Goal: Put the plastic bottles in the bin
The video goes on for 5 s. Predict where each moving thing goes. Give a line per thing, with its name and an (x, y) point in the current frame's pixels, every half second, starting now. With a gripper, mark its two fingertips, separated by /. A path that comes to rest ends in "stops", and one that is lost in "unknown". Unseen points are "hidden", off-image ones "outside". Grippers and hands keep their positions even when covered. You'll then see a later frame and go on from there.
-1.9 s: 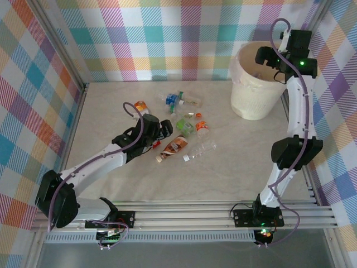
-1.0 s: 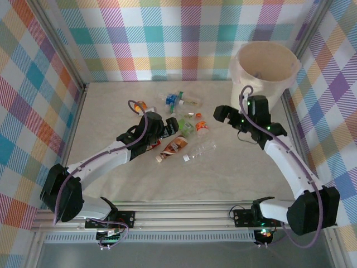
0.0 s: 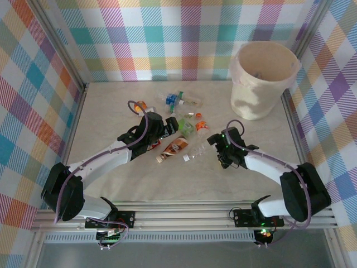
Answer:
clear bottle with white cap: (201, 150) (204, 146) (208, 142) (211, 138) (226, 101) (257, 68) (267, 59) hidden hidden hidden hidden
robot's left gripper: (155, 125)/(173, 118) (154, 127)/(172, 120) (154, 127)/(171, 120) (156, 126)/(173, 120) (163, 123)/(180, 118) (163, 123)/(180, 118) (163, 125)/(180, 120) (164, 128)/(181, 123) (163, 136)/(181, 133) (162, 139)/(181, 138) (166, 137)/(185, 139)
robot's right gripper: (210, 140)/(219, 156) (206, 141)/(214, 154) (208, 143)/(214, 152) (213, 123)/(220, 129) (228, 88)/(236, 92) (266, 57)/(271, 64) (281, 46)/(283, 54) (280, 46)/(282, 57) (281, 44)/(285, 62) (281, 40)/(292, 57) (261, 56)/(277, 66)

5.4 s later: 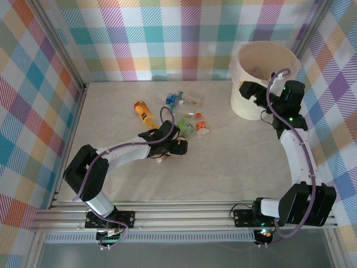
brown-labelled bottle: (173, 148) (178, 150) (182, 152) (183, 152) (184, 148) (181, 123) (187, 120) (192, 117) (195, 111) (224, 80) (258, 52)
robot's left gripper: (166, 140)/(185, 143) (170, 143)/(186, 148) (177, 148)/(188, 153) (179, 149)/(187, 153) (180, 145)/(188, 148) (181, 120)/(189, 122) (192, 114)/(197, 118) (197, 113)/(201, 117) (196, 112)/(203, 117) (173, 112)/(189, 116) (162, 120)/(180, 120)
robot's right gripper: (243, 82)/(256, 88) (237, 93)/(250, 97) (237, 93)/(250, 98) (235, 95)/(248, 99) (226, 99)/(238, 100) (212, 100)/(224, 97) (198, 104)/(205, 97) (189, 108)/(192, 101) (189, 103)/(193, 99) (220, 68)/(231, 66) (255, 40)/(269, 41)

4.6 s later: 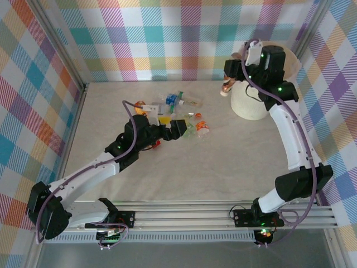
brown-labelled bottle: (231, 73) (259, 53) (263, 60) (262, 71) (261, 74) (263, 75) hidden hidden hidden (263, 75) (263, 75)
clear bottle with orange cap and label: (202, 127) (202, 127) (202, 127) (202, 127) (202, 127) (202, 127) (202, 127) (202, 127) (203, 127) (204, 125) (208, 119)
robot's left gripper: (169, 114)/(185, 117) (162, 120)/(180, 121) (164, 123)/(181, 123) (160, 124)/(178, 122) (159, 125)/(177, 123) (151, 123)/(171, 119) (142, 127)/(162, 122) (141, 130)/(159, 122) (140, 131)/(158, 123) (134, 128)/(154, 128) (137, 130)/(156, 134)
robot's right gripper: (228, 61)/(240, 60) (261, 36)/(275, 38) (262, 44)/(275, 46) (257, 60)/(271, 61) (249, 59)/(268, 60) (248, 53)/(270, 55) (226, 73)/(246, 71) (203, 113)/(220, 111) (200, 122)/(212, 121) (200, 130)/(212, 128) (204, 124)/(214, 122)

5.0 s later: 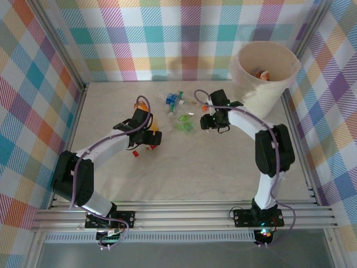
clear bottle with orange cap and label: (208, 119) (222, 90) (247, 60) (270, 50) hidden (269, 77) (269, 77) (269, 77) hidden hidden (269, 77)
cola bottle with red cap and label: (153, 143) (153, 143) (153, 143) (153, 143) (153, 143) (153, 143) (153, 143) (153, 143) (156, 142) (162, 135) (168, 125)
robot's left gripper: (137, 130)/(156, 133) (138, 125)/(158, 126) (142, 121)/(160, 120) (140, 122)/(159, 121) (132, 126)/(152, 124) (128, 133)/(148, 131) (137, 132)/(156, 135) (145, 132)/(163, 137) (152, 137)/(162, 142) (153, 139)/(162, 143) (168, 121)/(177, 123)
robot's right gripper: (204, 124)/(214, 122) (212, 98)/(223, 96) (242, 63)/(254, 62) (265, 53)/(277, 55) (278, 60)/(293, 62) (279, 59)/(299, 62) (277, 50)/(301, 54) (265, 56)/(287, 61) (256, 59)/(276, 64) (241, 73)/(257, 75) (227, 87)/(239, 89)

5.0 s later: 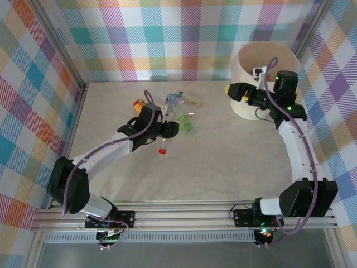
cola bottle with red cap and label: (168, 125) (184, 114) (193, 116) (195, 115) (205, 99) (245, 63) (271, 51) (269, 66) (264, 73) (262, 75) (260, 75)
robot's left gripper: (169, 121)/(177, 123) (186, 112)/(193, 114) (199, 115)/(204, 118) (199, 113)/(205, 116) (187, 109)/(200, 115) (169, 113)/(185, 117) (167, 118)/(184, 120) (169, 120)/(186, 121) (172, 119)/(189, 119) (170, 119)/(188, 119) (158, 120)/(177, 117)
robot's right gripper: (226, 87)/(238, 89) (201, 96)/(209, 94) (189, 99)/(194, 95) (188, 97)/(191, 95) (197, 82)/(205, 80) (250, 40)/(264, 41) (283, 27)/(297, 30) (274, 48)/(287, 51) (261, 63)/(274, 64) (253, 58)/(273, 62) (254, 59)/(276, 63)

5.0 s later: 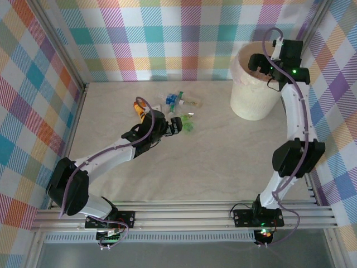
orange bottle: (144, 115) (144, 115) (144, 115) (144, 115) (145, 115) (144, 117) (150, 112) (169, 102) (190, 101) (203, 103) (206, 103)
robot's left gripper: (159, 120)/(177, 117) (142, 121)/(161, 114) (133, 123)/(150, 114) (140, 116)/(156, 110) (141, 118)/(154, 114) (143, 120)/(152, 117) (144, 114)/(153, 110) (168, 103)/(177, 102) (194, 102)/(200, 105) (205, 104)/(210, 108) (210, 104)/(214, 108)
robot's right gripper: (254, 59)/(276, 63) (245, 73)/(264, 74) (229, 94)/(243, 95) (228, 95)/(241, 95) (226, 96)/(239, 96) (225, 96)/(237, 95) (220, 97)/(232, 96) (216, 94)/(226, 94) (211, 89)/(218, 90) (202, 90)/(207, 88) (200, 88)/(203, 86)

